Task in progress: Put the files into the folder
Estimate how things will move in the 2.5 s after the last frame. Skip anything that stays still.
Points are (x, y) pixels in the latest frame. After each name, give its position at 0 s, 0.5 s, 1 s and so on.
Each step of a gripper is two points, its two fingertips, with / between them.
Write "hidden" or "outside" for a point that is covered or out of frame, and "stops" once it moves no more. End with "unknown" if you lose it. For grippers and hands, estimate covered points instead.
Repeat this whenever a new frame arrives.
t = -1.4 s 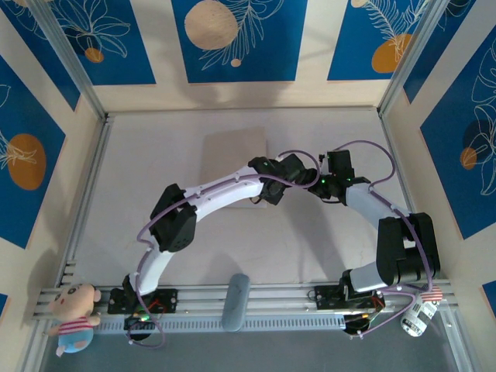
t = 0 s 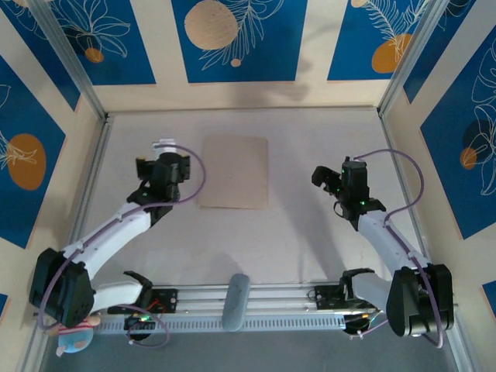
robot's left gripper: (148, 158)/(179, 157) (120, 187)/(149, 180) (129, 184)/(157, 179) (140, 184)/(167, 182) (141, 176)/(168, 175) (144, 178)/(171, 178)
robot's right gripper: (320, 172)/(344, 183) (325, 172)/(351, 178) (321, 174)/(347, 177) (311, 174)/(336, 172) stops

